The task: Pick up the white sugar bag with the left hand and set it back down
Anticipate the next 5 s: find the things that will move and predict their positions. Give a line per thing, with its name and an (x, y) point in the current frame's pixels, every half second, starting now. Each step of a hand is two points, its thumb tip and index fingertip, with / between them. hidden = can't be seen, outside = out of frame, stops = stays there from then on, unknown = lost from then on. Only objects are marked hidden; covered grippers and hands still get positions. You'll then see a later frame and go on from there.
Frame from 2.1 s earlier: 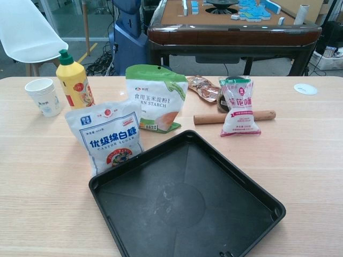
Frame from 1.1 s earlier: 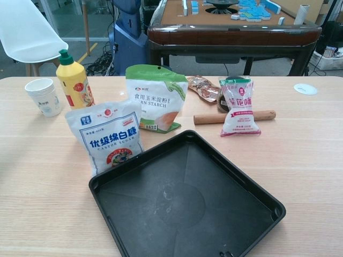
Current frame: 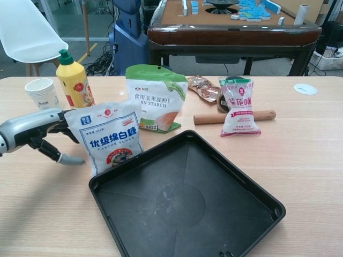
white sugar bag: (109, 137) (109, 137) (110, 137) (111, 131) (107, 117) (110, 110) (115, 114) (118, 130) (113, 141) (110, 141) (110, 136)
left robot hand: (84, 162)/(99, 111) (105, 162)/(114, 116) (116, 159)/(120, 119) (118, 151)/(120, 114) (109, 137)/(114, 98) (106, 131)/(123, 93) (109, 131)/(133, 102) (107, 143)/(139, 120) (105, 151)/(135, 135) (103, 151)/(132, 136) (102, 149)/(129, 131)

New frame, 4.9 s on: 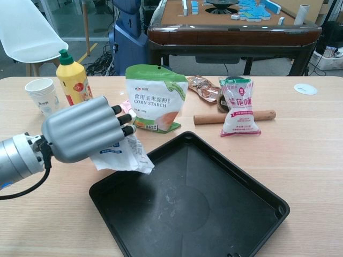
white sugar bag: (109, 138) (111, 131) (107, 128) (105, 128) (107, 131) (112, 138) (114, 143) (114, 145) stops
black plastic tray: (184, 209) (184, 209) (184, 209) (189, 213) (191, 214) (192, 215) stops
left robot hand: (102, 149)/(130, 133) (105, 152)/(125, 123) (106, 149)/(117, 110) (109, 145)/(111, 111) (109, 148)/(113, 112) (108, 150)/(116, 111) (106, 150)/(118, 111) (103, 149)/(120, 111) (95, 145)/(119, 104) (83, 127)/(109, 83) (65, 97)/(90, 49)

